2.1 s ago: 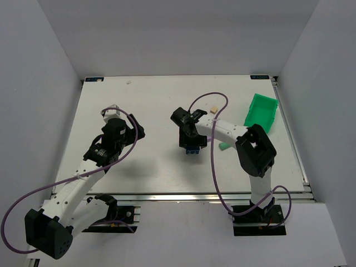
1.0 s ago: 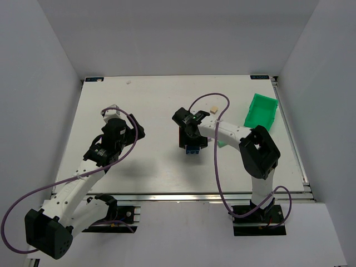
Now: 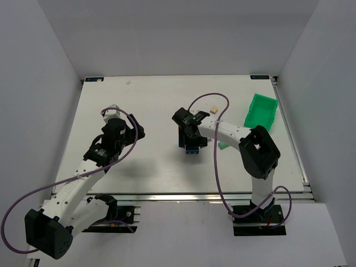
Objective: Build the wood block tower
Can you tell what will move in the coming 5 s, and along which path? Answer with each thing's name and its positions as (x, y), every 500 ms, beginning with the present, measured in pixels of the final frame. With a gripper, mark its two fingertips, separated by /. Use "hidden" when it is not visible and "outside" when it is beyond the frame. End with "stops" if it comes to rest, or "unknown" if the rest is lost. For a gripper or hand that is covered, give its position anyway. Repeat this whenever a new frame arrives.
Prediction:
purple block: (208, 139) (208, 139) (208, 138) (207, 136) (206, 134) (198, 130) (189, 127) (185, 129) (184, 132) stops
robot's left gripper: (125, 135)/(142, 128) (125, 135)/(142, 128) (125, 135)/(142, 128) (128, 131)/(145, 126) (132, 129)/(149, 125) (146, 126)/(162, 126) (170, 124)/(176, 133) (174, 125)/(177, 135) (179, 128)/(182, 135) (182, 129)/(182, 135) (182, 129)/(183, 135)
robot's right gripper: (185, 147)/(200, 147) (185, 147)/(201, 147) (192, 128)/(209, 126) (200, 132)/(213, 129) (203, 129)/(208, 128) (199, 121)/(203, 119) (187, 117)/(189, 114) (185, 122)/(185, 119) (182, 125)/(182, 122) stops

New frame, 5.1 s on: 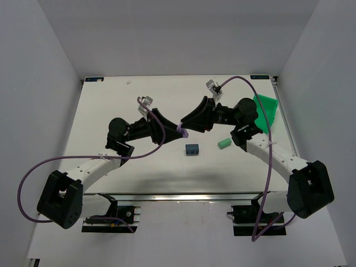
purple block: (182, 131) (184, 129) (181, 109) hidden (160, 134) (163, 134) (180, 129) (190, 139) (192, 143) stops
robot's left gripper: (182, 129)/(183, 135) (183, 127)/(184, 131) (178, 106)/(182, 111) (158, 117)/(162, 122) (159, 131)/(163, 135) (160, 131)/(164, 135) (184, 122)/(186, 127) (193, 137)/(194, 143) (195, 140)/(195, 147) (193, 142)/(193, 148) (192, 143)/(192, 149)
robot's right gripper: (181, 123)/(181, 120) (182, 124)/(183, 118) (217, 96)/(235, 94) (232, 106)/(252, 106) (234, 108)/(254, 107) (234, 109)/(254, 109) (234, 109)/(254, 108) (238, 107)/(259, 107) stops

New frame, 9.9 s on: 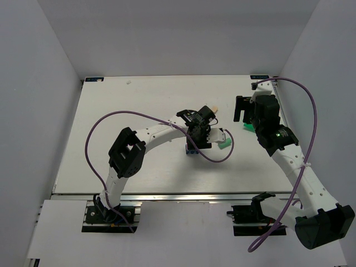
green cylinder block: (225, 144) (225, 144) (225, 144) (225, 144) (225, 144) (215, 134) (206, 134) (198, 135) (196, 138) (196, 145) (196, 145)
robot's left gripper: (194, 139)/(194, 150) (197, 136)/(197, 152) (186, 117)/(195, 136) (159, 132)/(177, 137) (156, 134)/(175, 138) (156, 133)/(175, 137) (159, 135)/(178, 140) (163, 138)/(181, 143) (161, 136)/(179, 142) stops
robot's right gripper: (237, 109)/(258, 108) (234, 110)/(254, 108) (226, 131)/(237, 116) (223, 149)/(228, 135) (224, 153)/(229, 141) (225, 143)/(225, 143) (219, 138)/(229, 126) (195, 129)/(209, 125) (195, 133)/(206, 131) (198, 133)/(210, 131) (210, 136)/(221, 124)

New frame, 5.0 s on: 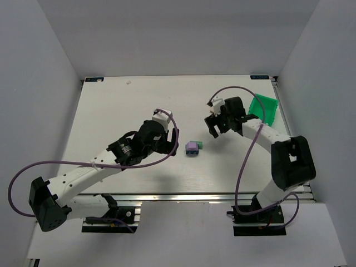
green cylinder block: (196, 145) (196, 145) (196, 145) (196, 145) (196, 145) (197, 141) (197, 131) (198, 121) (199, 113) (200, 116) (199, 126)
robot's left gripper: (159, 138)/(178, 144) (159, 137)/(177, 145) (159, 140)/(177, 147) (159, 140)/(177, 147) (159, 140)/(177, 147) (160, 141)/(177, 149) (160, 142)/(177, 149) (160, 138)/(177, 145) (164, 123)/(184, 128) (181, 112)/(199, 115) (189, 123)/(201, 126)
robot's right gripper: (210, 132)/(222, 123) (206, 124)/(207, 108) (206, 141)/(204, 125) (202, 148)/(201, 134) (200, 150)/(199, 137) (200, 149)/(199, 140) (200, 146)/(199, 141) (200, 139)/(201, 134) (199, 110)/(202, 105) (200, 124)/(203, 118) (198, 133)/(201, 127)

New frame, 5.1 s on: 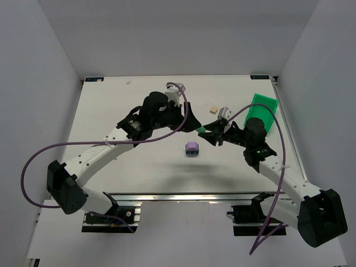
green cylinder block: (199, 128) (197, 127) (193, 129) (190, 131) hidden hidden hidden hidden hidden hidden hidden
robot's left gripper: (190, 122)/(201, 125) (194, 124)/(199, 124) (191, 124)/(196, 125) (186, 127)/(192, 128) (189, 136)/(196, 138) (189, 134)/(196, 136) (189, 134)/(196, 136) (189, 137)/(195, 138) stops
robot's right gripper: (198, 133)/(201, 127) (197, 132)/(200, 126) (196, 135)/(205, 120) (221, 120)/(239, 116) (224, 124)/(243, 121) stops

